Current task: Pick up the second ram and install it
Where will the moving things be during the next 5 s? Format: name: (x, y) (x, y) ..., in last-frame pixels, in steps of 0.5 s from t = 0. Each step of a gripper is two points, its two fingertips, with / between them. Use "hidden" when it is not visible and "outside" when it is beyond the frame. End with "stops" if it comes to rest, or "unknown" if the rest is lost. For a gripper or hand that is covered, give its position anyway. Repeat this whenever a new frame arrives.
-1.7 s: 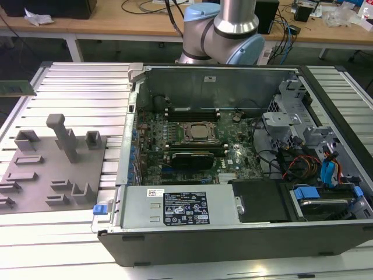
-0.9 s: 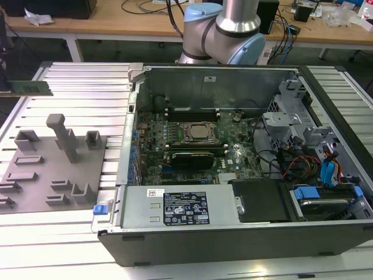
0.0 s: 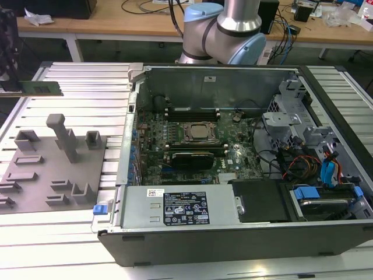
green RAM stick: (13, 88) (21, 88) (29, 88) (37, 89) (47, 89) (56, 89) (66, 89) (77, 89) (86, 89) (99, 89) (116, 89)
gripper: (17, 88)/(16, 89) (28, 88)/(27, 90) (36, 88)/(35, 90) (43, 88)/(43, 90) (50, 88)/(50, 90) (58, 88)/(57, 90) (68, 88)/(67, 90) (79, 88)/(78, 90) (89, 87)/(89, 89) (102, 89)/(101, 90) (117, 89)/(117, 91)

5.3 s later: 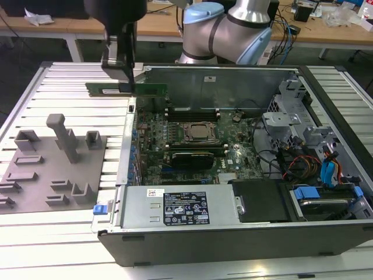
green RAM stick: (126, 89) (143, 89) (159, 90) (174, 90) (179, 93) (185, 95) (191, 98) (197, 101) (203, 104) (207, 109) (209, 111)
gripper: (129, 89)/(128, 90) (144, 89)/(144, 91) (159, 89)/(159, 90) (175, 89)/(175, 90) (184, 91)/(184, 93) (190, 95)/(190, 97) (191, 97)/(191, 98) (197, 101)/(198, 102) (203, 104)/(204, 105) (207, 108)/(208, 109) (209, 111)/(209, 112)

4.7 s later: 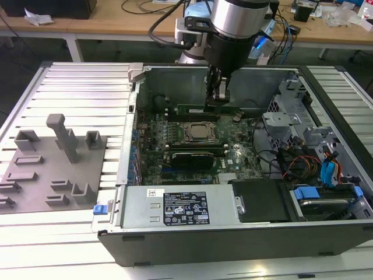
green RAM stick: (209, 110) (210, 111) (210, 112) (210, 112) (210, 113) (210, 116) (209, 118) (208, 121) stops
gripper: (208, 109)/(208, 110) (209, 111)/(209, 112) (209, 111)/(209, 112) (209, 111)/(209, 112) (209, 112)/(209, 113) (208, 114)/(208, 115) (208, 117)/(208, 118) (208, 121)/(208, 122) stops

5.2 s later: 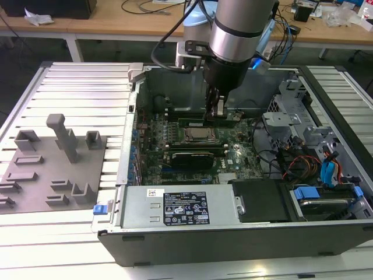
green RAM stick: (207, 124) (207, 124) (207, 125) (206, 126) (205, 128) (203, 131) (202, 133) (200, 135) (200, 138) (199, 141) (198, 143)
gripper: (207, 123)/(207, 124) (207, 123)/(207, 125) (207, 124)/(207, 125) (207, 125)/(207, 126) (207, 126)/(207, 128) (206, 128)/(206, 129) (204, 131)/(204, 133) (200, 136)/(200, 137) (198, 140)/(199, 141) stops

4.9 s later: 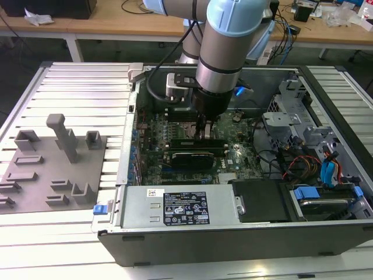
gripper: (198, 142)/(198, 143) (198, 142)/(198, 144) (197, 143)/(198, 144) (197, 142)/(197, 143) (197, 143)/(197, 144) (198, 143)/(198, 144) (198, 144)/(198, 145) (198, 143)/(198, 146) (199, 134)/(199, 138) (199, 129)/(199, 129) (199, 129)/(199, 129)

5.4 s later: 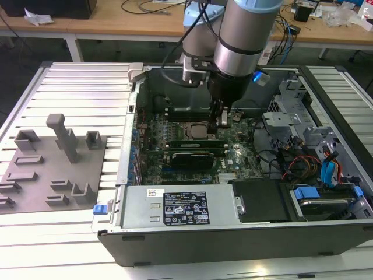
gripper: (209, 131)/(209, 131) (217, 138)/(217, 138) (218, 141)/(218, 141) (209, 139)/(210, 140) (197, 140)/(197, 140) (183, 140)/(183, 140) (179, 142)/(179, 142) (179, 139)/(179, 139) (189, 139)/(189, 139) (194, 135)/(194, 135) (195, 128)/(195, 128)

